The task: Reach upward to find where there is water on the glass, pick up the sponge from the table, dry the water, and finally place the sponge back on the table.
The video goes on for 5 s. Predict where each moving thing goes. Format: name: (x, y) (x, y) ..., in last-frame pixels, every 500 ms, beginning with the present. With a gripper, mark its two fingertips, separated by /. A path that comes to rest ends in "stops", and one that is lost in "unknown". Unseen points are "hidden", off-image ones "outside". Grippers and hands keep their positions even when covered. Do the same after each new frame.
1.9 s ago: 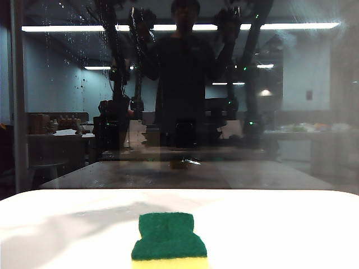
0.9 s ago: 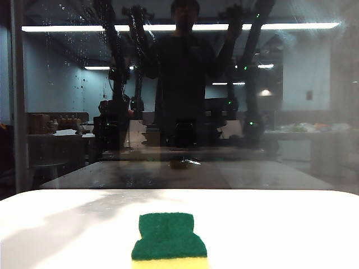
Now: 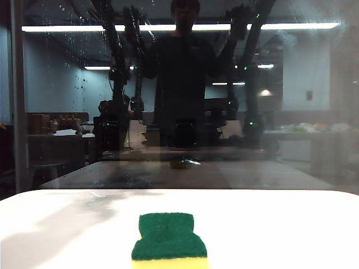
robot's left gripper: outside outside outside outside outside outside/(19, 46) (67, 153)/(101, 122) (112, 221)/(155, 193) (127, 232)/(172, 205) (126, 246)/(173, 219) (145, 258)/(193, 233)

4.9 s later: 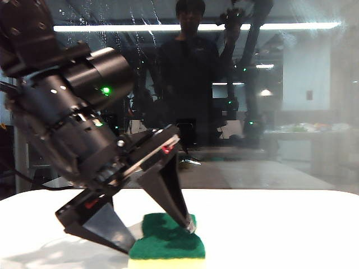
green and yellow sponge: (168, 246) (166, 246) (187, 201) (215, 66) (208, 4) hidden hidden hidden hidden hidden hidden
robot's left gripper: (142, 259)/(190, 233) (165, 252)/(166, 252) (187, 202)/(188, 201) (210, 69)/(211, 68) outside outside outside outside outside outside outside

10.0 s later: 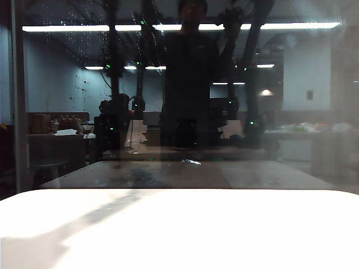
green and yellow sponge: hidden (177, 10) (143, 8) (73, 3) hidden hidden (146, 1) hidden hidden hidden hidden
robot's left gripper: outside (178, 3)/(178, 2) outside outside outside outside outside outside outside outside outside

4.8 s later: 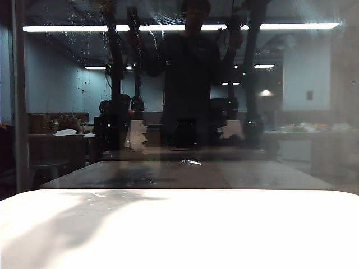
green and yellow sponge: hidden hidden hidden hidden hidden (2, 84) (49, 221) (60, 238) stops

